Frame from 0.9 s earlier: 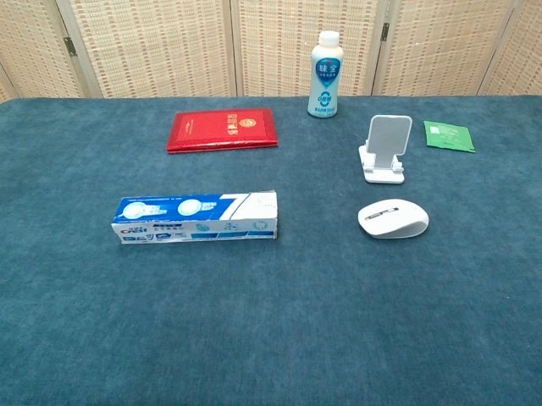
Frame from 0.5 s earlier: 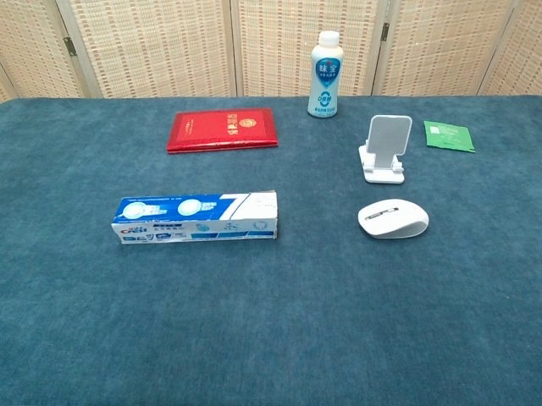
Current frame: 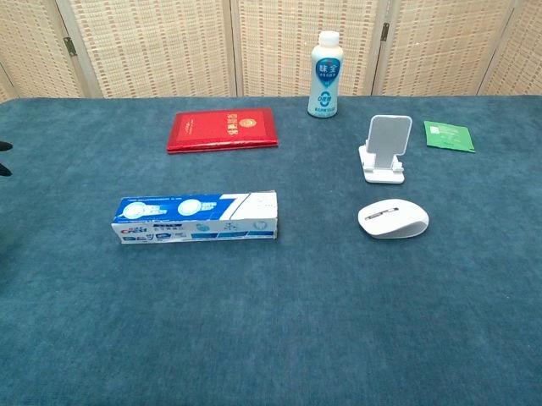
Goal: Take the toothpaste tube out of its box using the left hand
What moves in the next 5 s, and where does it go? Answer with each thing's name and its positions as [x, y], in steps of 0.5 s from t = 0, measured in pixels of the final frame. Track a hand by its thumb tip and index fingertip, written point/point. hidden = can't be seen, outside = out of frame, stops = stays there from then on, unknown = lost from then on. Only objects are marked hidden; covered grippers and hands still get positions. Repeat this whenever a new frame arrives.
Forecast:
blue and white toothpaste box: [196, 217] [196, 217] [196, 217] [196, 217] [196, 217] [196, 217] [196, 217] [173, 217] [151, 191] [143, 180] [125, 166]
left robot hand: [0, 216]/[12, 146] [47, 233]/[55, 159] [89, 248]/[98, 170] [114, 246]/[123, 167] [125, 237]/[133, 162] [129, 235]/[135, 166] [132, 233]/[136, 182] [105, 228]/[113, 185] [82, 181]/[94, 138] [75, 164]/[93, 121] [51, 146]/[81, 105]

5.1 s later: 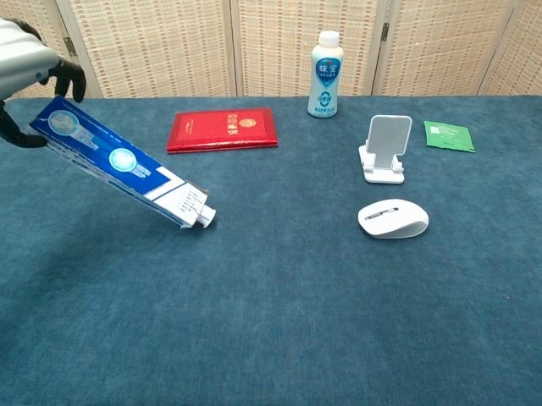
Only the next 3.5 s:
blue and white toothpaste box: [120, 162] [103, 118] [98, 85] [102, 18] [129, 24] [155, 90] [152, 158] [151, 162]
toothpaste tube with white cap: [152, 181] [163, 171] [171, 169] [185, 170] [158, 187] [152, 187] [157, 186] [162, 185]
left robot hand: [46, 142]/[78, 101] [31, 84]/[73, 46] [25, 56]/[76, 21] outside outside [81, 77]/[87, 45] [82, 161]/[85, 101] [69, 172]/[79, 83]

